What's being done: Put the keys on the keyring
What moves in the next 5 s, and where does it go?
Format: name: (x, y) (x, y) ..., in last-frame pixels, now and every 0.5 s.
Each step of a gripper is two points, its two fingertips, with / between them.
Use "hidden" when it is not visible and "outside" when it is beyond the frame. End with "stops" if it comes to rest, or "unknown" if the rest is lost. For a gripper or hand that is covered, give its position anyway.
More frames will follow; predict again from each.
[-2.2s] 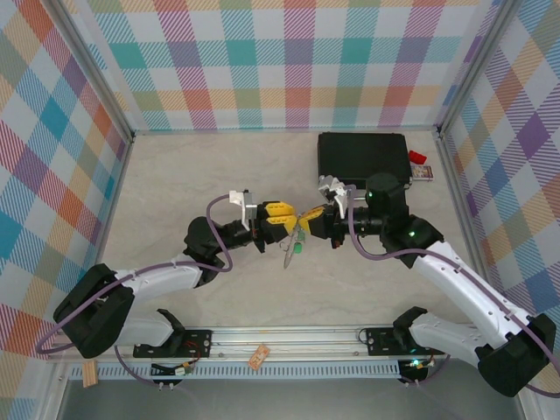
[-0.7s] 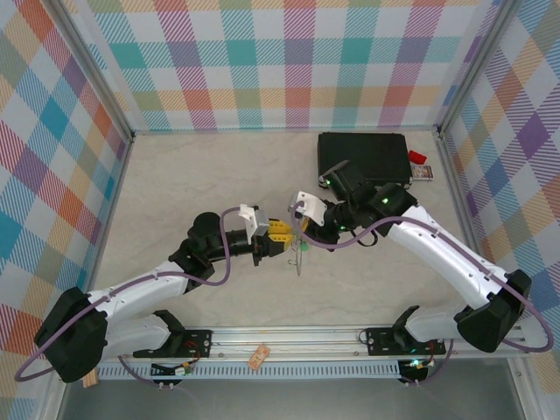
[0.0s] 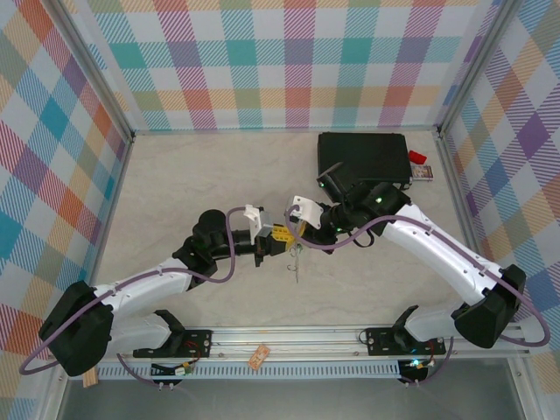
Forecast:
metal keyring disc with green-tagged keys: (297, 258) (299, 262) (298, 250) (297, 236) (296, 236) (295, 235) (294, 236) (291, 235) (290, 234) (293, 234) (294, 232)
robot's left gripper: (295, 237)/(295, 238) (296, 238)/(296, 238) (295, 233)/(295, 233) (294, 216)/(294, 216) (290, 209)/(290, 209) (289, 208)/(289, 208) stops
robot's right gripper: (299, 239)/(299, 239) (300, 240)/(300, 240) (301, 235)/(303, 226) (309, 226)/(315, 218) (305, 206)/(310, 201) (298, 206)/(301, 203) (298, 204)/(301, 201) (298, 205)/(298, 205) (298, 208)/(301, 205) (298, 208)/(301, 204) (294, 210)/(295, 210)

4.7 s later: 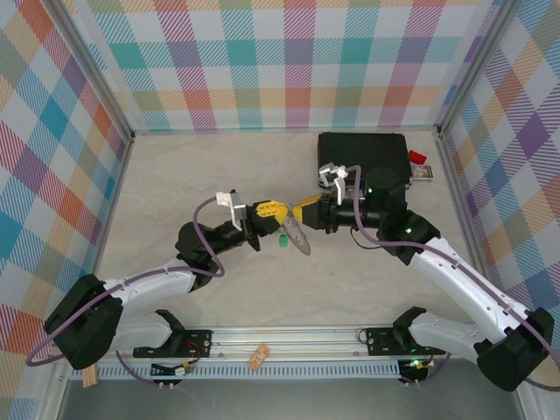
robot's right gripper: (294, 210)/(296, 208) (295, 210)/(295, 210) (292, 213)/(293, 213) (299, 210)/(302, 207) (298, 206)/(302, 200) (292, 210)/(294, 204) (289, 209)/(291, 206) (290, 209)/(290, 209) (293, 211)/(293, 211) (301, 212)/(301, 212) (307, 220)/(307, 220)

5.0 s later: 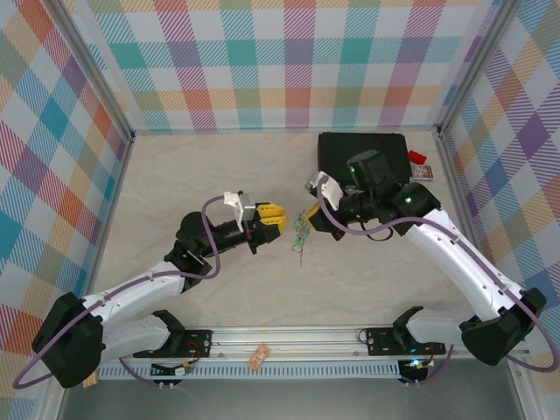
metal keyring disc with green-tagged keys: (302, 241) (298, 253) (302, 255) (295, 255) (295, 255) (300, 256) (301, 258) (301, 260) (298, 261) (297, 256) (296, 252)
robot's left gripper: (283, 210)/(287, 217) (290, 222)/(292, 228) (292, 229)/(294, 235) (291, 230)/(292, 235) (293, 235)/(295, 241) (293, 235)/(294, 240) (294, 236)/(295, 240) (296, 240)/(296, 240) (295, 240)/(296, 242) (296, 242)/(296, 242) (295, 233)/(295, 233)
robot's right gripper: (306, 220)/(306, 220) (305, 233)/(305, 233) (306, 234)/(306, 233) (303, 237)/(303, 236) (302, 235)/(302, 235) (301, 237)/(301, 237) (299, 239)/(299, 239) (300, 240)/(300, 240) (300, 241)/(300, 241) (299, 243)/(299, 243) (305, 238)/(307, 230)

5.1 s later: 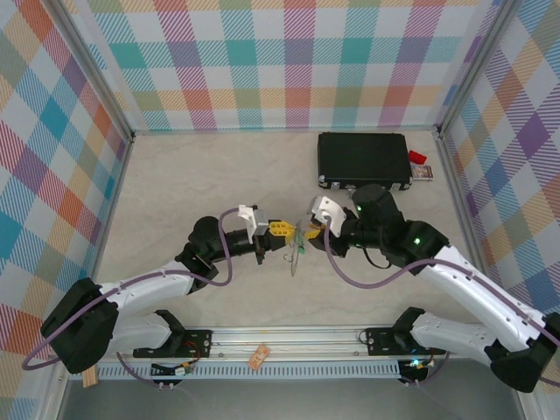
metal keyring disc with green-tagged keys: (296, 251) (296, 238) (295, 234) (293, 234) (295, 233) (293, 234) (291, 237) (290, 240) (290, 239) (292, 234) (292, 227)
robot's left gripper: (294, 230)/(294, 230) (290, 214)/(290, 214) (287, 211)/(287, 211) (285, 210)/(285, 210) (284, 210)/(284, 210) (283, 209)/(283, 210) (283, 211)/(283, 211) (284, 212)/(284, 212) (284, 212)/(284, 212) (287, 206)/(287, 206) (293, 201)/(293, 201)
robot's right gripper: (307, 235)/(310, 227) (303, 221)/(309, 214) (298, 212)/(303, 206) (295, 207)/(298, 203) (295, 208)/(295, 208) (297, 207)/(297, 207) (289, 214)/(289, 214) (293, 211)/(293, 211) (297, 212)/(299, 210) (293, 229)/(299, 219) (290, 226)/(296, 217)

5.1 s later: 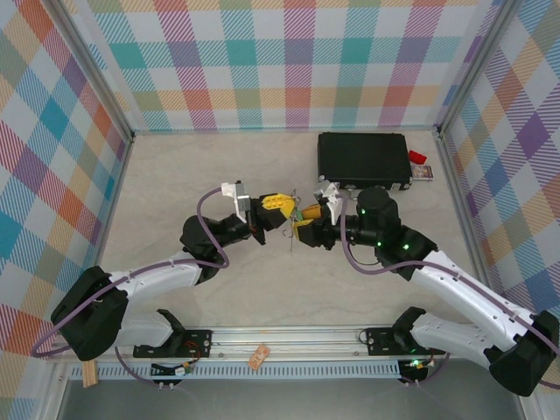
metal keyring disc with green-tagged keys: (292, 226) (292, 231) (298, 232) (302, 234) (301, 234) (302, 235) (291, 226) (273, 212) (255, 199) (245, 196) (241, 200)
robot's left gripper: (293, 201)/(293, 201) (294, 202)/(294, 202) (294, 203)/(294, 203) (296, 206)/(296, 206) (297, 209)/(297, 209) (297, 206)/(298, 213) (286, 190)/(295, 218) (257, 186)/(273, 213) (230, 194)/(249, 220) (205, 203)/(227, 228) (209, 205)/(232, 227)
robot's right gripper: (292, 226)/(298, 216) (296, 217)/(298, 213) (301, 214)/(301, 214) (305, 218)/(305, 218) (307, 212)/(307, 212) (308, 212)/(308, 212) (311, 211)/(311, 210) (299, 211)/(300, 211) (268, 189)/(268, 189) (244, 173)/(244, 173) (242, 181)/(242, 181)

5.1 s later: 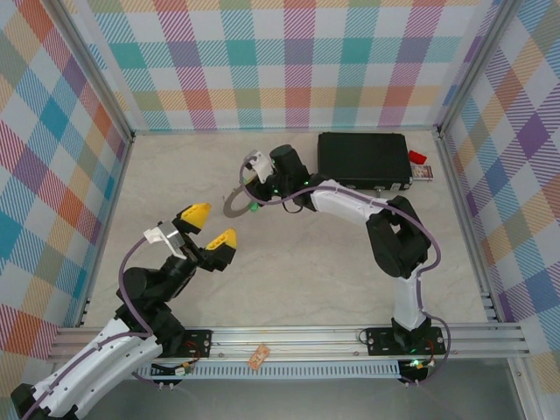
metal keyring disc with green-tagged keys: (240, 200) (247, 207) (256, 223) (264, 230) (271, 238) (276, 243) stops
robot's left gripper: (210, 205)/(233, 227) (212, 205)/(235, 226) (213, 205)/(236, 226) (215, 204)/(239, 225) (215, 204)/(239, 225) (217, 205)/(240, 226) (217, 206)/(240, 226) (217, 207)/(240, 227) (217, 206)/(241, 224) (211, 202)/(242, 204) (168, 201)/(202, 194)
robot's right gripper: (245, 187)/(245, 187) (253, 199)/(253, 199) (264, 216)/(264, 216) (282, 235)/(282, 235) (296, 246)/(296, 246) (306, 255)/(306, 254) (311, 257)/(311, 257) (312, 262)/(315, 261) (314, 260)/(325, 255) (331, 223)/(362, 216) (368, 205)/(402, 207)

